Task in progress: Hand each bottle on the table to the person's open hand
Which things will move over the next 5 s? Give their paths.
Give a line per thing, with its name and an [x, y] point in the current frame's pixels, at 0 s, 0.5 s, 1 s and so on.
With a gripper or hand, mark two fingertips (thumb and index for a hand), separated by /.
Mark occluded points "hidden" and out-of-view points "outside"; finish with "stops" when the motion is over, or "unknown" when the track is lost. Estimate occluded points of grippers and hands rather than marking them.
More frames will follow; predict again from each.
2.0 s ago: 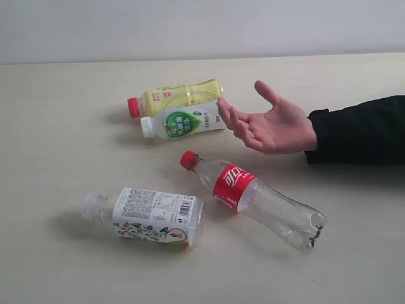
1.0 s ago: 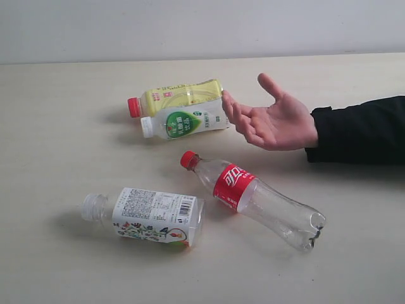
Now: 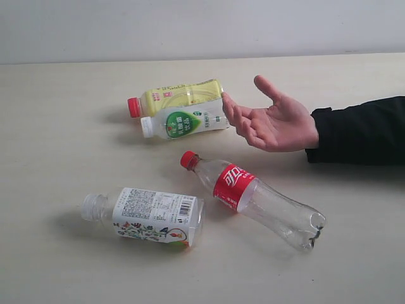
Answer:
person's hand: [257, 79]/[224, 94] [262, 73]/[228, 89] [266, 68]/[231, 83] [271, 63]/[235, 78] [275, 60]/[239, 74] [269, 66]/[234, 79] [261, 75]/[230, 90] [257, 78]/[228, 96] [257, 82]/[228, 98] [258, 81]/[226, 99] [260, 79]/[225, 99]
robot's right gripper: outside outside outside outside outside outside [355, 200]/[355, 200] [319, 225]/[323, 217] [281, 215]/[286, 207] [278, 232]/[302, 190] [275, 235]/[297, 191]

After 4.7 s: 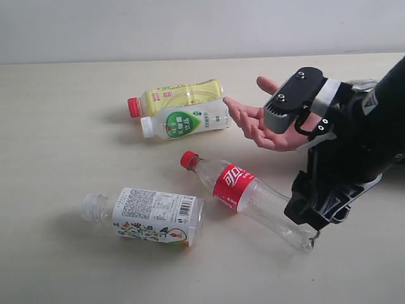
clear cola bottle with red label: [253, 201] [253, 201] [253, 201] [253, 201] [252, 202] [249, 203] [246, 200] [247, 180] [272, 132] [292, 117] [286, 124]
person's hand: [259, 79]/[225, 99] [260, 79]/[225, 99] [261, 79]/[225, 98] [261, 79]/[226, 98] [260, 80]/[226, 99] [259, 82]/[226, 100] [259, 84]/[226, 102] [259, 86]/[226, 103] [260, 88]/[226, 105] [261, 89]/[226, 106] [262, 91]/[227, 110]
robot's right gripper: [286, 225]/[312, 185] [271, 229]/[292, 186] [264, 232]/[287, 189] [260, 235]/[283, 193] [257, 237]/[281, 197] [261, 227]/[276, 203] [261, 227]/[276, 203] [257, 206]/[273, 182] [253, 169]/[280, 148] [278, 113]/[315, 107] [271, 149]/[301, 144]

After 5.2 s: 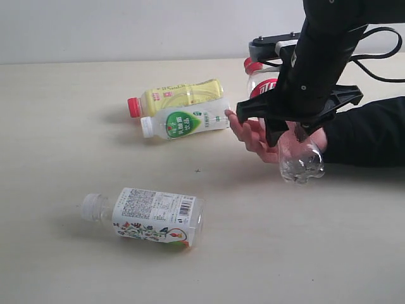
clear cola bottle with red label: [283, 122] [282, 125] [281, 129] [279, 129] [276, 129] [280, 128] [294, 128] hidden hidden hidden hidden
person's hand: [263, 92]/[227, 112] [264, 91]/[229, 111] [265, 89]/[231, 109] [266, 87]/[231, 109] [268, 85]/[229, 108] [270, 81]/[233, 107] [275, 75]/[249, 103] outside outside outside outside
robot's right gripper: [271, 141]/[302, 136] [271, 145]/[301, 139] [266, 149]/[305, 141] [254, 148]/[317, 133] [233, 92]/[298, 75] [301, 121]/[316, 110] [320, 135]/[333, 122] [336, 161]/[350, 140] [342, 171]/[355, 154] [355, 174]/[355, 173] [349, 187]/[349, 187]

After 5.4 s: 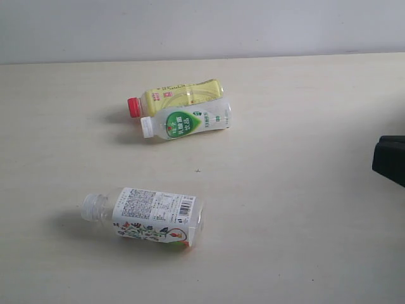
clear bottle with white floral label: [146, 216] [146, 216] [146, 216] [146, 216] [146, 216] [146, 216] [147, 217] [147, 218] [196, 186] [257, 147] [324, 103]
person's hand: outside outside outside [283, 87]/[239, 123] [272, 89]/[222, 124] [270, 91]/[224, 122] [270, 92]/[224, 123] [270, 92]/[224, 124] [270, 93]/[224, 125] [270, 94]/[224, 126] [270, 96]/[225, 129]
robot's right gripper: [350, 185]/[350, 185] [350, 184]/[350, 184] [350, 183]/[351, 183] [353, 177]/[353, 176] [245, 137]/[245, 137] [146, 234]/[166, 193] [140, 241]/[152, 186] [158, 242]/[169, 195] [106, 224]/[137, 183] [171, 220]/[214, 167] [294, 133]/[346, 109]

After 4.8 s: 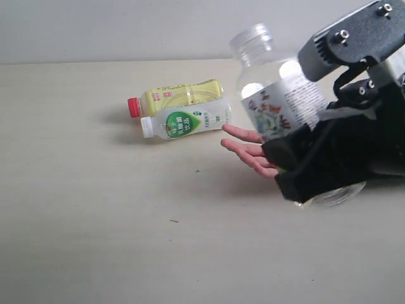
clear bottle with white floral label: [297, 121] [329, 105] [311, 128] [301, 145] [294, 149] [292, 149] [288, 149] [292, 148] [348, 136] hidden hidden
person's hand: [270, 95]/[225, 127] [269, 99]/[226, 132] [268, 104]/[227, 136] [268, 108]/[228, 139] [269, 108]/[232, 136] [269, 108]/[232, 132] [270, 108]/[232, 130] [275, 104]/[238, 123] [337, 54]/[311, 67] outside outside
robot's right gripper: [261, 161]/[309, 129] [304, 128]/[356, 110] [268, 139]/[311, 126] [279, 160]/[319, 145] [276, 165]/[314, 150] [271, 167]/[321, 147] [270, 139]/[329, 113] [342, 104]/[352, 98] outside outside outside

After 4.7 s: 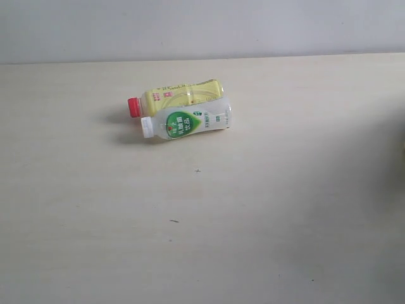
person's hand: outside outside outside outside outside [273, 65]/[239, 84] [267, 80]/[228, 104] [261, 91]/[219, 121] [260, 94]/[218, 127] stops
robot's left gripper: outside outside outside outside outside outside outside outside outside outside [144, 89]/[144, 89]

